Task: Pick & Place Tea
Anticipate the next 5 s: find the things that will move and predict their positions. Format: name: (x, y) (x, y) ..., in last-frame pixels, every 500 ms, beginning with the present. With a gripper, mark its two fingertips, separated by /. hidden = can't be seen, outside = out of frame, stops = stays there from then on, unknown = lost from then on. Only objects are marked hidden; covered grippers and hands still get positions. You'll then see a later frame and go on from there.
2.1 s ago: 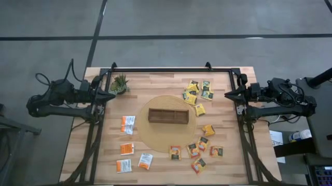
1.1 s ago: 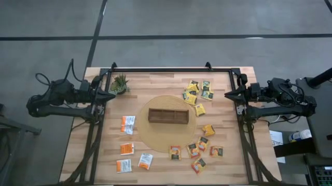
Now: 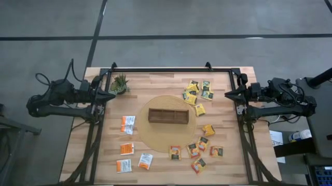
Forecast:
robot's left gripper: (116, 97)/(116, 97) (116, 97)/(116, 97) (116, 97)/(116, 97) (116, 97)/(116, 97) (116, 97)/(116, 97) (116, 97)/(116, 97) (116, 97)/(116, 97) (117, 99)/(117, 99) (117, 100)/(117, 100) (124, 107)/(124, 107) (125, 115)/(125, 115)
robot's right gripper: (224, 96)/(224, 95) (210, 98)/(210, 97) (200, 93)/(200, 92) (204, 85)/(204, 84) (203, 83)/(204, 82) (202, 85)/(203, 85) (199, 86)/(200, 84) (198, 87)/(201, 84) (198, 90)/(201, 87) (195, 91)/(198, 89) (196, 91)/(198, 89)

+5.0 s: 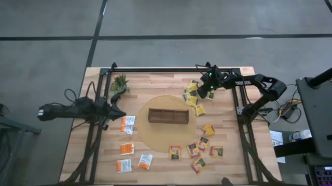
yellow and green tea bag: (192, 87) (193, 87) (194, 87) (199, 93) (199, 99) stops
robot's right gripper: (196, 91)/(198, 89) (197, 90)/(197, 90) (198, 85)/(198, 85) (199, 86)/(199, 86) (200, 90)/(200, 90) (200, 91)/(200, 91) (203, 88)/(203, 88) (205, 88)/(205, 88) (205, 90)/(207, 87) (203, 92)/(206, 87) (201, 92)/(203, 87)

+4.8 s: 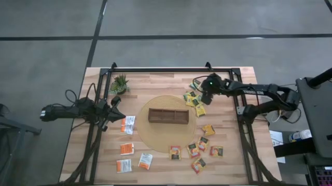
robot's right gripper: (201, 92)/(204, 87) (201, 91)/(203, 86) (201, 89)/(204, 85) (202, 88)/(202, 88) (202, 87)/(202, 87) (203, 88)/(203, 88) (200, 96)/(200, 96) (196, 100)/(196, 100) (194, 107)/(194, 107) (190, 110)/(190, 110) (181, 116)/(181, 116)

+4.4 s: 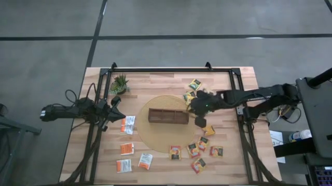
yellow and green tea bag: (191, 108) hidden hidden hidden hidden hidden hidden hidden hidden hidden (179, 116)
robot's right gripper: (189, 112)/(189, 112) (182, 114)/(182, 114) (181, 118)/(181, 118) (181, 114)/(181, 114) (183, 113)/(183, 113) (182, 115)/(182, 115) (179, 115)/(179, 115) (181, 116)/(181, 115) (186, 117)/(185, 113) (181, 116)/(178, 113) (180, 115)/(178, 112)

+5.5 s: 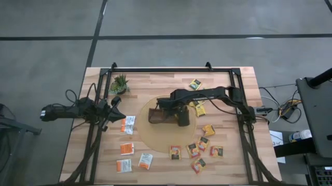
robot's right gripper: (182, 114)/(182, 114) (184, 110)/(184, 110) (184, 114)/(184, 114) (186, 117)/(186, 117) (186, 117)/(186, 116) (190, 118)/(189, 114) (191, 115)/(191, 110) (195, 112)/(195, 108) (200, 105)/(200, 102) (200, 104)/(200, 102) (201, 114)/(201, 111)

